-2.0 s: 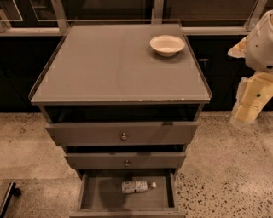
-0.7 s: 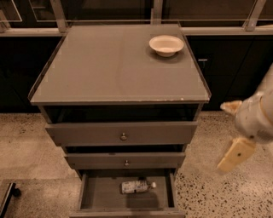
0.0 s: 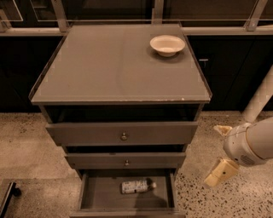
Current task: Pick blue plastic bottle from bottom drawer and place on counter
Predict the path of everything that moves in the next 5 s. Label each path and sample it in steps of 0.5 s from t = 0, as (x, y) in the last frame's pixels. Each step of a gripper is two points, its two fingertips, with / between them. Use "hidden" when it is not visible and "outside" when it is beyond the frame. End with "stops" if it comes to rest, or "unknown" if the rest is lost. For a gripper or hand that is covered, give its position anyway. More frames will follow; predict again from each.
gripper with yellow fingers: (215, 127)/(207, 184) (216, 141)/(205, 195) (212, 164)/(198, 211) (208, 168)/(194, 213) (203, 172)/(189, 215) (199, 174)/(180, 212) (195, 175)/(171, 210) (188, 179)/(166, 213) (176, 179)/(157, 214) (169, 179)/(153, 214) (166, 179)/(150, 213)

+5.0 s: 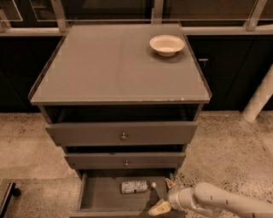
gripper with yellow fingers: (166, 179)/(150, 213) (160, 174)/(142, 206) (157, 172)/(138, 202) (156, 171)/(137, 199) (154, 170)/(134, 198) (149, 172)/(130, 199) (144, 173)/(126, 200) (141, 173)/(123, 202) (139, 175)/(123, 204) (138, 176)/(124, 200) (134, 181)/(125, 198)

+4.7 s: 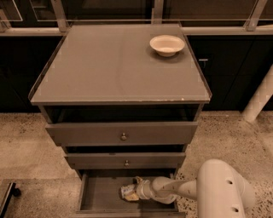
plastic bottle with blue and white label: (136, 189) (133, 191) (132, 193) (132, 194) (132, 192) (139, 187) (142, 187) (138, 196) (134, 196) (132, 193) (133, 185)
gripper with yellow fingers: (136, 178)/(125, 198) (132, 183)/(125, 198) (130, 186)/(125, 199) (130, 186)/(125, 200) (130, 184)/(125, 198) (139, 179)/(131, 193) (146, 178)/(136, 194) (141, 186)/(131, 204) (136, 186)/(128, 205) (133, 182)/(126, 203) (133, 174)/(128, 196)

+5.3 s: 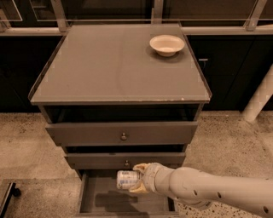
plastic bottle with blue and white label: (133, 180) (134, 172) (135, 163) (137, 149) (136, 143) (136, 132) (135, 113) (136, 89) (138, 69) (137, 65) (138, 66)
gripper with yellow fingers: (134, 168)/(130, 191) (134, 159)/(132, 182) (135, 150)/(134, 174) (135, 135)/(138, 161) (135, 129)/(139, 155) (134, 116)/(139, 144) (131, 96)/(139, 126) (131, 73)/(139, 102) (133, 55)/(141, 83) (132, 52)/(140, 77) (134, 54)/(140, 77)

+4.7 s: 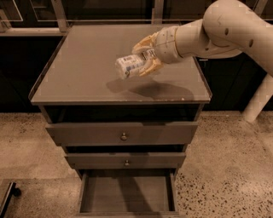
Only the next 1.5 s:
plastic bottle with blue and white label: (136, 64) (139, 67) (141, 70) (141, 65)
gripper with yellow fingers: (132, 51)/(140, 75) (135, 55)/(140, 78) (137, 58)/(140, 81) (137, 52)/(140, 77)

